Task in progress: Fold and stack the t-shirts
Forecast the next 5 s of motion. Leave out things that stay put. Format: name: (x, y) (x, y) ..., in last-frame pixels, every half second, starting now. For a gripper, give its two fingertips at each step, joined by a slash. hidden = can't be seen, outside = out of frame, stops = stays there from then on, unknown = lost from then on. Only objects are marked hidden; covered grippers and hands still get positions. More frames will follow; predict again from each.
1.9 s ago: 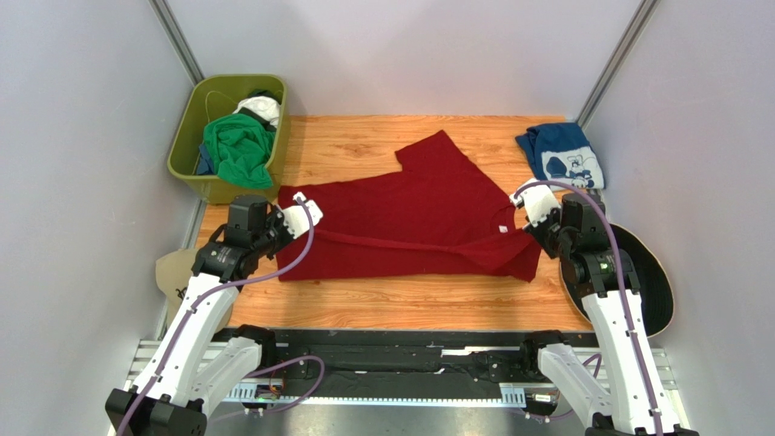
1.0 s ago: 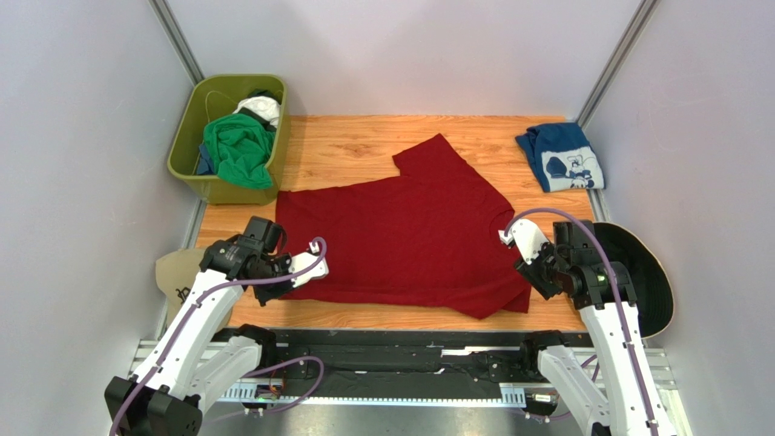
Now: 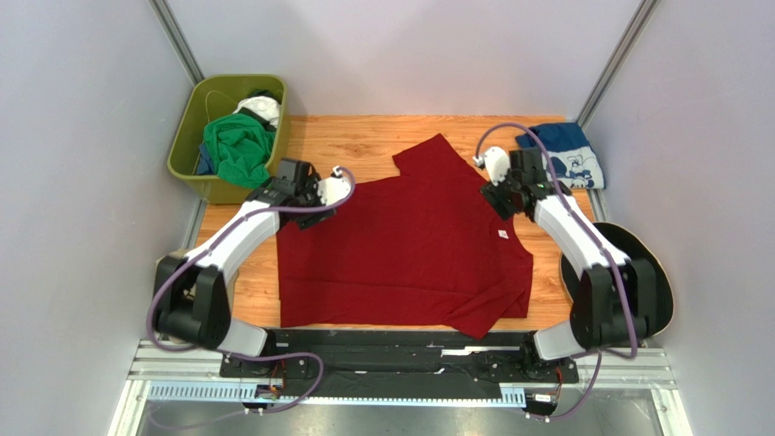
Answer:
dark red t-shirt: (408, 246) (408, 246) (408, 246) (407, 244) (408, 234) (409, 218) (410, 203) stops
left gripper: (303, 228)/(329, 217) (311, 213)/(338, 201) (309, 213)/(338, 203) (308, 215)/(336, 206) (314, 203)/(340, 196) (325, 185)/(347, 178) (333, 171)/(355, 164) (334, 169)/(356, 162) (324, 175)/(348, 167) (301, 239)/(330, 231) (290, 265)/(323, 256)
right gripper: (484, 190)/(505, 219) (453, 169)/(474, 194) (441, 158)/(461, 182) (438, 154)/(458, 177) (443, 149)/(463, 170) (453, 140)/(471, 160) (458, 133)/(475, 153) (458, 133)/(475, 155) (456, 134)/(475, 157) (444, 228)/(475, 248) (443, 276)/(479, 294)

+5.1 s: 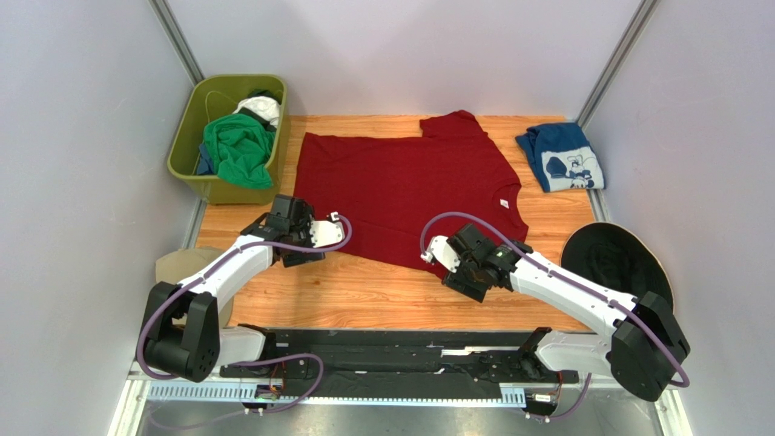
left gripper: (288, 266)/(322, 258) (283, 260)/(318, 253) (282, 260)/(317, 253) (281, 261)/(317, 253) (281, 264)/(317, 255) (281, 262)/(317, 253) (283, 259)/(317, 251) (282, 248)/(307, 243) (281, 248)/(292, 245) (279, 245)/(287, 242) (279, 233)/(287, 231)
right gripper: (444, 282)/(481, 300) (434, 292)/(472, 308) (431, 292)/(469, 304) (431, 285)/(465, 294) (432, 278)/(464, 285) (437, 269)/(467, 278) (438, 270)/(468, 278) (438, 270)/(469, 279) (440, 270)/(467, 278) (439, 260)/(459, 266) (437, 238)/(450, 241)

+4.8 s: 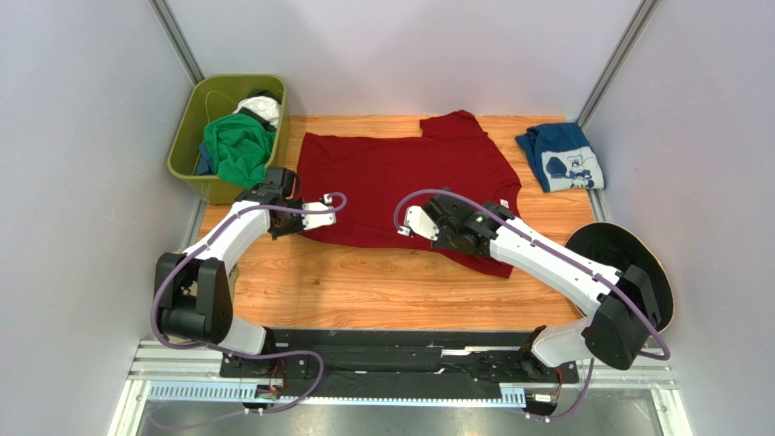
left gripper: (279, 237)/(286, 235) (281, 225)/(288, 223) (284, 212)/(291, 210) (287, 205)/(295, 202) (295, 198)/(302, 195) (300, 192)/(313, 188) (300, 201)/(329, 192) (297, 211)/(327, 202) stops
right gripper: (437, 248)/(451, 252) (437, 216)/(449, 219) (436, 204)/(447, 207) (436, 194)/(447, 198) (436, 193)/(447, 196) (436, 193)/(447, 196) (433, 191)/(444, 194) (432, 189)/(442, 193) (430, 188)/(441, 191) stops

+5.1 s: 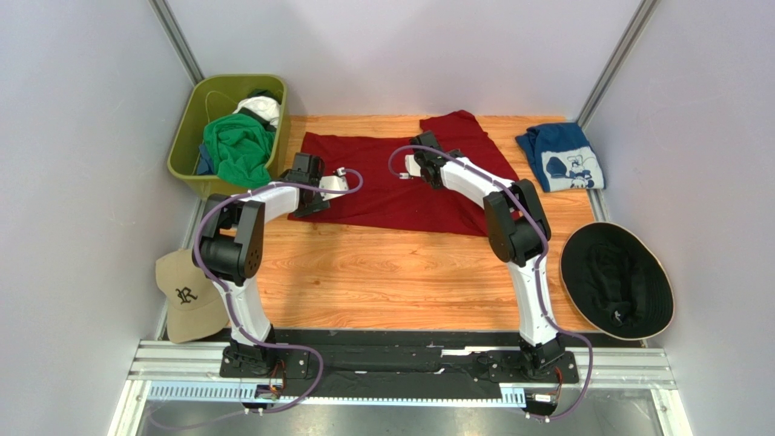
right gripper: (427, 183)/(438, 189) (436, 172)/(449, 183) (452, 184)/(477, 203) (453, 194)/(480, 214) (452, 197)/(480, 218) (450, 199)/(478, 220) (449, 197)/(477, 216) (451, 193)/(478, 212) (455, 173)/(480, 190) (461, 162)/(484, 178) (461, 150)/(477, 164)

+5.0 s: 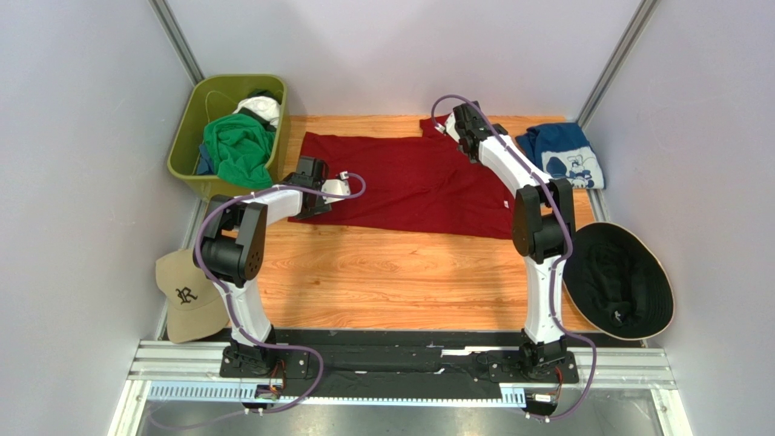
left gripper: (299, 218)/(331, 210) (299, 218)/(331, 210) (300, 218)/(332, 210) (300, 218)/(332, 210) (304, 218)/(334, 206) (304, 220)/(334, 208) (301, 224)/(331, 214) (298, 223)/(329, 210) (309, 224)/(341, 207) (312, 224)/(343, 207) (308, 232)/(339, 216)
right gripper: (461, 150)/(477, 163) (461, 152)/(477, 165) (459, 154)/(478, 168) (447, 147)/(469, 168) (452, 165)/(472, 189) (455, 174)/(475, 199) (457, 179)/(477, 205) (458, 182)/(478, 207) (455, 182)/(476, 207) (451, 187)/(473, 215) (448, 201)/(471, 228)

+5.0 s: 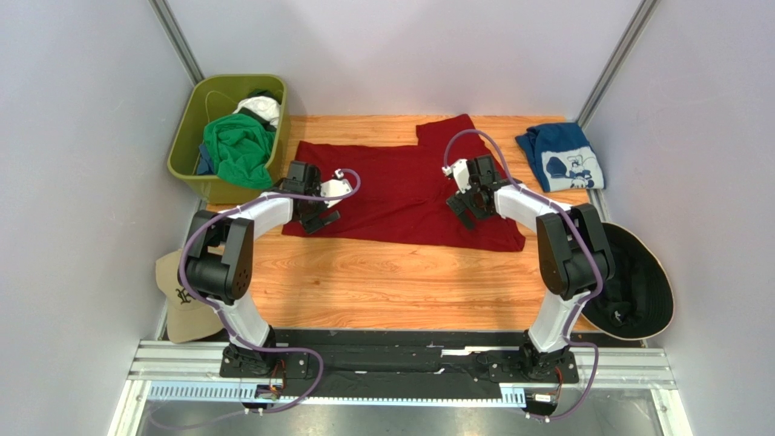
dark red t-shirt: (408, 190) (409, 214) (410, 233) (412, 241) (414, 245) (414, 245) (414, 245) (412, 249) stops
left gripper: (308, 233)/(339, 217) (308, 259)/(343, 244) (299, 284)/(337, 270) (293, 300)/(332, 288) (290, 303)/(331, 291) (300, 287)/(336, 279) (301, 282)/(334, 275) (292, 299)/(328, 293) (291, 305)/(330, 299) (295, 298)/(334, 291) (295, 298)/(335, 292)
right gripper: (448, 202)/(471, 229) (452, 225)/(477, 252) (453, 249)/(481, 276) (454, 258)/(484, 286) (456, 263)/(487, 290) (456, 255)/(486, 282) (455, 230)/(483, 257) (457, 193)/(481, 221) (454, 153)/(472, 183) (452, 139)/(464, 171) (449, 143)/(460, 173)

